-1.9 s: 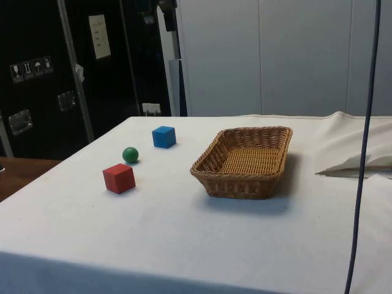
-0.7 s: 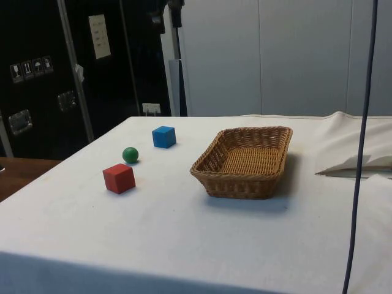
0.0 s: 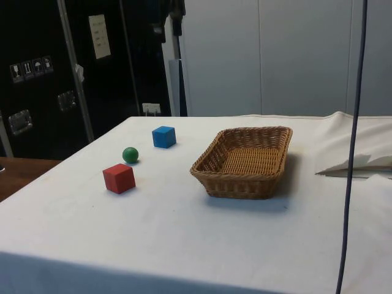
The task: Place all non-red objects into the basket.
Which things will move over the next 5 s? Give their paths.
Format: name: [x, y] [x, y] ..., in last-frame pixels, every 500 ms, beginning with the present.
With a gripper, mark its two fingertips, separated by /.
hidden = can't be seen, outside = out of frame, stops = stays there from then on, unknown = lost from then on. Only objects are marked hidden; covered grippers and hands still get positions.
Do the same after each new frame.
robot gripper: [160, 42]/[178, 34] [168, 50]/[184, 43] [169, 62]/[185, 56] [160, 74]/[178, 68] [155, 83]/[173, 76] [153, 96]/[168, 89] [152, 108]/[166, 101] [153, 116]/[168, 109] [153, 123]/[169, 116] [151, 126]/[168, 120] [150, 130]/[167, 123]

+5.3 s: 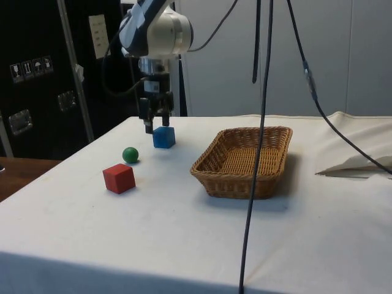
blue cube: [164, 137] [164, 137] [164, 137] [163, 138] [161, 140] [161, 132] [161, 113] [164, 94] [169, 78] [176, 64] [183, 50]
robot gripper: [149, 132]/[166, 126] [151, 134]/[166, 127] [153, 135]/[166, 128] [155, 139]/[165, 132] [156, 145]/[164, 137] [157, 137]/[163, 131] [157, 118]/[163, 111] [160, 99]/[167, 93] [166, 82]/[172, 77] [172, 68]/[179, 63] [179, 53]/[186, 48]

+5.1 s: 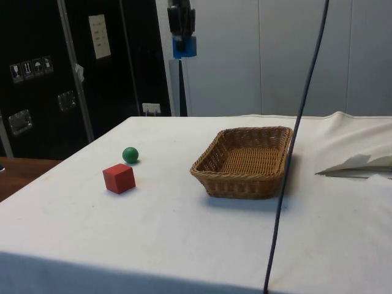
blue cube: [184, 47] [195, 43] [206, 38] [219, 47] [231, 67] [237, 87] [243, 108] [248, 127] [250, 134] [250, 146] [249, 148]
robot gripper: [181, 50]/[187, 45] [192, 46]/[197, 41] [203, 42]/[208, 38] [216, 51]/[221, 46] [228, 72]/[232, 66] [235, 93]/[239, 86] [241, 114]/[244, 106] [246, 134]/[249, 125] [248, 141]/[251, 132] [247, 143]/[252, 131] [238, 130]/[244, 118]

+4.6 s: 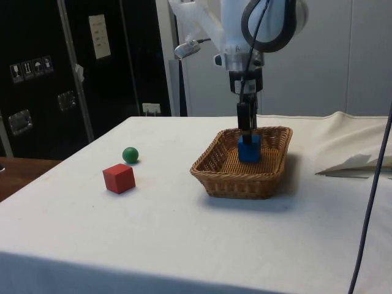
robot gripper: [247, 143]/[252, 130] [235, 127]/[242, 115] [222, 118]/[228, 107] [204, 117]/[211, 106] [182, 121]/[191, 110] [163, 123]/[172, 113] [145, 123]/[157, 114] [127, 125]/[141, 116] [118, 132]/[133, 123] [117, 138]/[133, 128] [122, 145]/[137, 135]

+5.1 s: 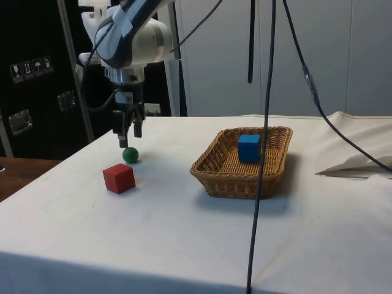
green ball: [130, 155] [130, 155] [130, 155] [130, 155] [131, 154] [133, 148] [132, 135] [134, 118] [141, 104] [149, 94] [159, 90]
robot gripper: [124, 146]/[138, 136] [121, 151]/[135, 140] [125, 156]/[139, 145] [126, 159]/[141, 148] [126, 158]/[139, 148] [128, 152]/[136, 145] [128, 140]/[135, 133] [130, 123]/[138, 116] [137, 107]/[145, 101] [144, 97]/[153, 91] [154, 92]/[162, 87]

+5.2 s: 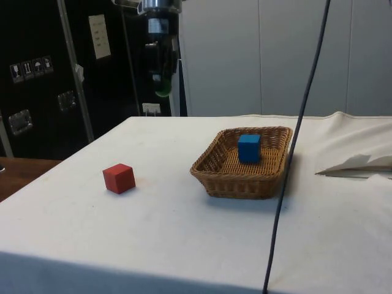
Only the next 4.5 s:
green ball: [162, 88] [176, 84] [187, 81] [199, 80] [211, 90] [223, 110] [231, 128] [233, 146] [230, 168] [222, 176]
robot gripper: [158, 91]/[166, 85] [171, 88]/[179, 81] [183, 85]/[190, 79] [195, 84]/[201, 78] [207, 94]/[212, 88] [221, 115]/[224, 107] [229, 134]/[232, 125] [233, 148]/[236, 137] [234, 156]/[238, 142] [231, 155]/[237, 140]

